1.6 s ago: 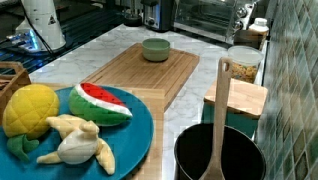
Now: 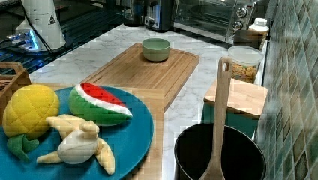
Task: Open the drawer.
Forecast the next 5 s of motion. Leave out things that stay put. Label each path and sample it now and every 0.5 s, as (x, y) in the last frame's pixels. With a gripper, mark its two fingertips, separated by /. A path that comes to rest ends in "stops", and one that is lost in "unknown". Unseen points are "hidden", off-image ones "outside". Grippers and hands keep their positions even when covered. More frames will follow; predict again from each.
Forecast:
black two-finger robot gripper: (131, 29)/(139, 23) (122, 40)/(130, 31) (113, 49)/(121, 40) (104, 59)/(113, 48) (98, 69)/(107, 59) (92, 79)/(102, 70) (86, 89)/(97, 82) (86, 87)/(98, 79) (89, 85)/(105, 75) (94, 76)/(109, 65) (101, 62)/(111, 52)

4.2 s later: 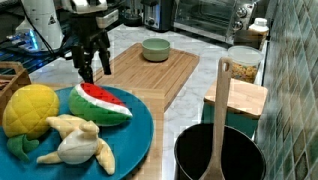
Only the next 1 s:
black two-finger robot gripper: (90, 84)/(108, 73) (97, 70)/(110, 60) (104, 56)/(112, 46)

